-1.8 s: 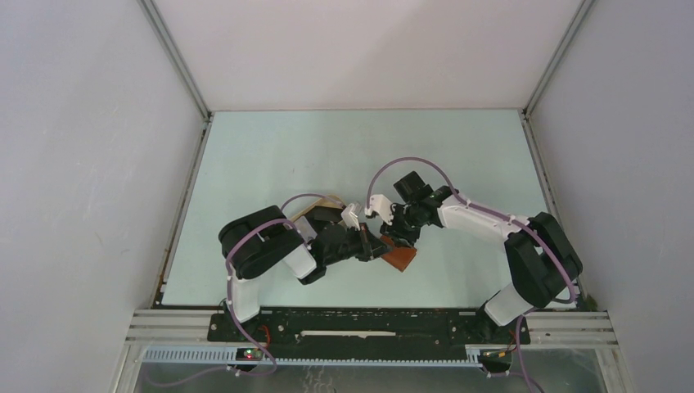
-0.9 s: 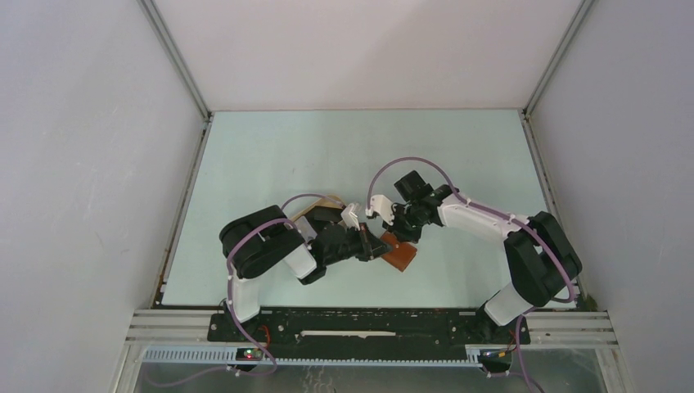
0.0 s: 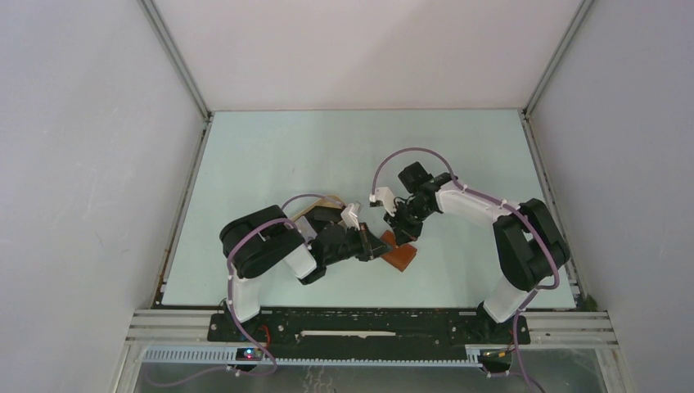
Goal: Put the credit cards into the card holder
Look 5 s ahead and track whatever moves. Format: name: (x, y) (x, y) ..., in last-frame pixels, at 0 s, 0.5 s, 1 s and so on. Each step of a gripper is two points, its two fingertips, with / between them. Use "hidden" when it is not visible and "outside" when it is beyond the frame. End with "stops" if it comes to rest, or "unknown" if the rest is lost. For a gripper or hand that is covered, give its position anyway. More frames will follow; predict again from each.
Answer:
brown leather card holder: (398, 251) (398, 251) (398, 251) (398, 251) (397, 252) (397, 253) (396, 254) (396, 254) (399, 258) (403, 263) (405, 263)
robot's left gripper: (392, 246)/(392, 246) (392, 246)/(392, 246) (392, 246)/(392, 246) (390, 246)/(390, 246) (386, 246)/(386, 246) (385, 246)/(385, 246) (381, 248)/(381, 248) stops
robot's right gripper: (397, 244)/(397, 244) (396, 244)/(396, 244) (395, 245)/(395, 245) (394, 246)/(394, 246) (395, 247)/(395, 247) (397, 250)/(397, 250) (396, 251)/(396, 251) (393, 251)/(393, 251) (394, 253)/(395, 252) (399, 267)/(400, 256) (402, 262)/(402, 249)

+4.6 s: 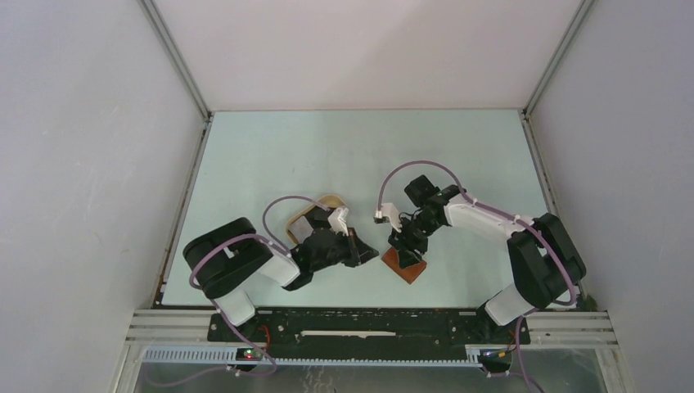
robot's left gripper: (378, 252)/(378, 252) (380, 252)/(380, 252) (392, 252)/(392, 252) (400, 256)/(400, 256) stops
robot's right gripper: (400, 267)/(401, 256) (405, 255)/(404, 241) (413, 255)/(410, 243) (410, 259)/(408, 250) (411, 257)/(410, 254) (412, 255)/(412, 255) (411, 253)/(411, 253) (409, 259)/(409, 259) stops

